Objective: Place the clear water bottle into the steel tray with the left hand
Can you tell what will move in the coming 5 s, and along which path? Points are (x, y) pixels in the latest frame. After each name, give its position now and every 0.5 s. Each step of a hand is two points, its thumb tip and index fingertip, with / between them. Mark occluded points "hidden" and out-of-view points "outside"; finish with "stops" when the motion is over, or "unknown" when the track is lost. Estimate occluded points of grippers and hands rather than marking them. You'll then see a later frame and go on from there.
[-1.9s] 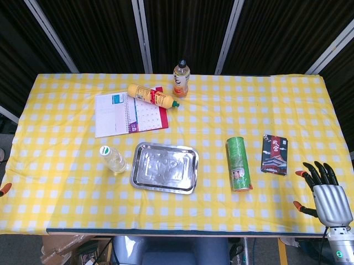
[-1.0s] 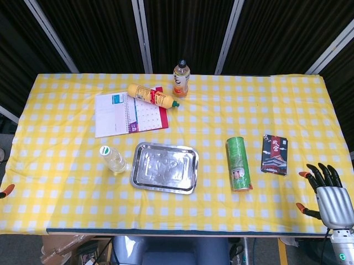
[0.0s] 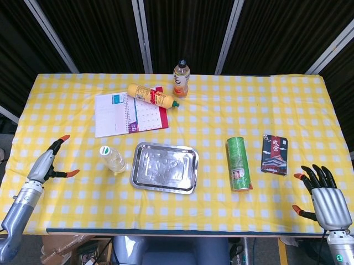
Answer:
clear water bottle: (113, 160) (113, 160) (113, 160) (113, 160) (114, 160) (113, 156) (120, 147) (108, 140) (93, 143) (99, 139) (85, 140)
left robot hand: (79, 171)/(69, 136) (95, 175)/(87, 140) (111, 176)/(105, 142) (121, 176)/(117, 141) (121, 170)/(121, 149) (121, 165)/(122, 149) (129, 156)/(129, 137) (119, 149)/(118, 129) (103, 150)/(101, 134) (113, 147)/(110, 125) (98, 148)/(95, 129)
right robot hand: (293, 206)/(294, 175) (291, 206)/(292, 176) (289, 208)/(289, 178) (289, 209)/(290, 178) (289, 209)/(289, 178) (288, 210)/(288, 179) (288, 210)/(287, 179) (286, 211)/(285, 181) stops

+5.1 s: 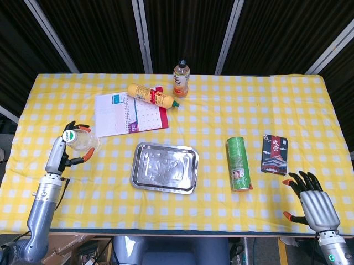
clear water bottle: (81, 140) (85, 146) (0, 128) (40, 134) (65, 140) (2, 135) (63, 144) (112, 153) (144, 162) (154, 163) (156, 164)
left robot hand: (93, 148)/(90, 131) (96, 153)/(94, 135) outside (64, 140)/(57, 123) (78, 145)/(72, 128) (15, 140)/(3, 122) (76, 149)/(71, 132) (122, 162)/(122, 143) (151, 171)/(153, 155) (161, 171)/(162, 155) (162, 171)/(162, 152)
right robot hand: (284, 213)/(283, 182) (284, 213)/(283, 182) (279, 216)/(277, 185) (279, 216)/(277, 185) (279, 216)/(276, 186) (276, 218)/(272, 187) (278, 216)/(275, 186) (278, 216)/(275, 186) (280, 215)/(278, 184) stops

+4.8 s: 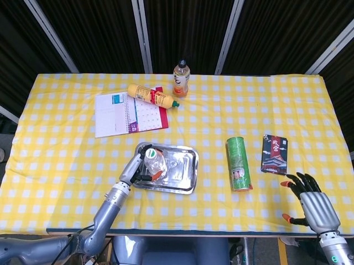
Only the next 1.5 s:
left robot hand: (162, 171)/(163, 155) (161, 171)/(161, 148) (151, 170)/(150, 141) (113, 163)/(109, 132)

